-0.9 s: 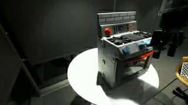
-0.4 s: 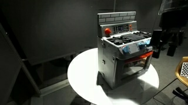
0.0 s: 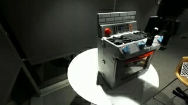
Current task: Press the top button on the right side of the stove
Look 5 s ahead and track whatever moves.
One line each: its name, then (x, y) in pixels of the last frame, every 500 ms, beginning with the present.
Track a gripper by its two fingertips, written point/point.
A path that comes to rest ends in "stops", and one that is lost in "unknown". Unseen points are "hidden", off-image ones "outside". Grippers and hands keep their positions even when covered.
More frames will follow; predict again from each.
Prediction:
black robot gripper: (148, 46)/(163, 45) (140, 27)/(155, 29) (133, 21)/(148, 23) (130, 21)/(145, 23) (132, 23)/(146, 24) (132, 25)/(146, 27) (132, 27)/(145, 28) (131, 27)/(144, 28) (130, 27)/(143, 28) (131, 27)/(145, 27) (136, 23)/(151, 23)

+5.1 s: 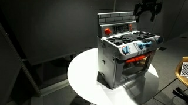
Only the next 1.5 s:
black robot gripper: (137, 22)/(152, 22) (150, 17)/(164, 16) (163, 17)/(176, 15) (170, 18)/(183, 16)

